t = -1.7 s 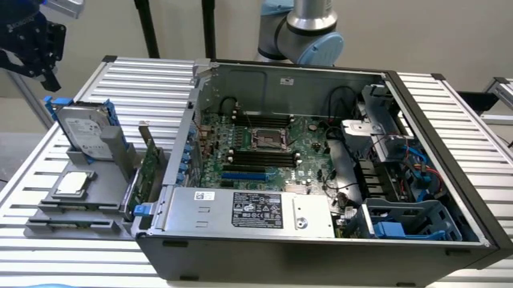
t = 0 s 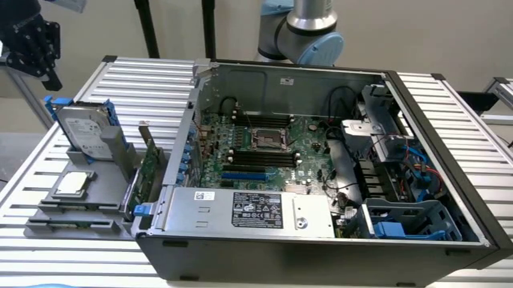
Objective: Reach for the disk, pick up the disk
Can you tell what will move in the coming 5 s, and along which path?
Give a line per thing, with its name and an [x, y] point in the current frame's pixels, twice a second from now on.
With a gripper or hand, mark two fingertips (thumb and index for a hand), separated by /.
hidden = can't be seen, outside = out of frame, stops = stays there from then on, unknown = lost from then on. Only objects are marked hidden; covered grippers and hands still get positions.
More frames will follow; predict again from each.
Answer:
black robot gripper: [54, 90]/[57, 87] [54, 91]/[58, 88] [50, 95]/[61, 83] [50, 99]/[63, 85] [53, 104]/[66, 89] [56, 109]/[68, 93] [57, 112]/[70, 96] [60, 113]/[72, 98] [61, 116]/[73, 101] [63, 120]/[73, 104] [63, 121]/[74, 105]

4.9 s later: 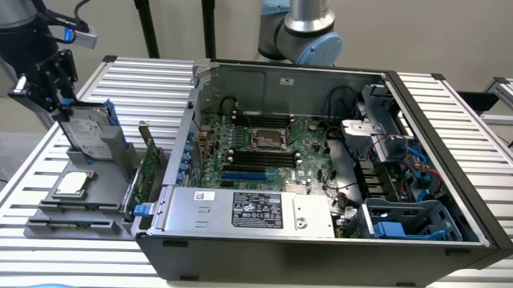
human hand on the left: outside outside outside outside [452, 8]/[456, 13] [400, 18]/[401, 23] [294, 9]/[296, 14] [203, 11]/[207, 16] [157, 25]/[158, 31] [131, 34]/[129, 39] outside
human hand on the right: outside outside outside outside outside [436, 43]/[434, 51] [399, 45]/[398, 52] [378, 46]/[377, 52] outside [216, 37]/[223, 42] [123, 31]/[130, 39]

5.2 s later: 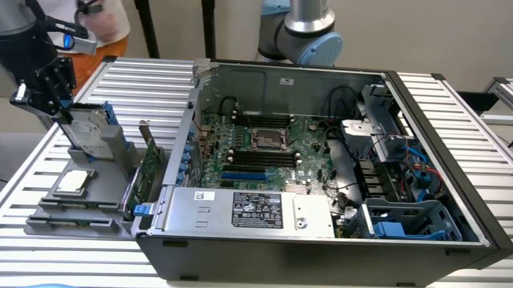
hard disk in blue caddy: [91, 131] [90, 129] [89, 128] [88, 124] [87, 119] [84, 108] [82, 97] [80, 87] [87, 76] [94, 66] [104, 57]
black robot gripper: [66, 123]/[71, 114] [64, 121]/[70, 111] [63, 118]/[69, 109] [61, 115]/[67, 105] [59, 110]/[65, 100] [53, 96]/[59, 87] [49, 84]/[56, 75] [47, 72]/[54, 64] [54, 60]/[60, 53] [61, 49]/[67, 41] [71, 39]/[76, 32]

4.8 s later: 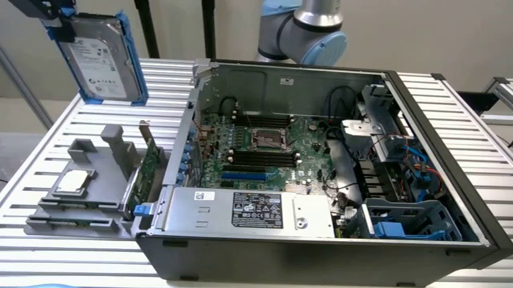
hard disk in blue caddy: [99, 59] [112, 55] [126, 50] [140, 46] [154, 42] [169, 43] [185, 46] [201, 48] [217, 51] [232, 54] [248, 58]
black robot gripper: [65, 42]/[71, 34] [80, 36]/[85, 29] [95, 30]/[99, 23] [109, 25]/[113, 18] [124, 19]/[127, 12] [139, 22]/[143, 15] [156, 25]/[159, 17] [173, 28]/[175, 20] [190, 32]/[192, 24] [207, 36]/[208, 28] [223, 40]/[224, 32]

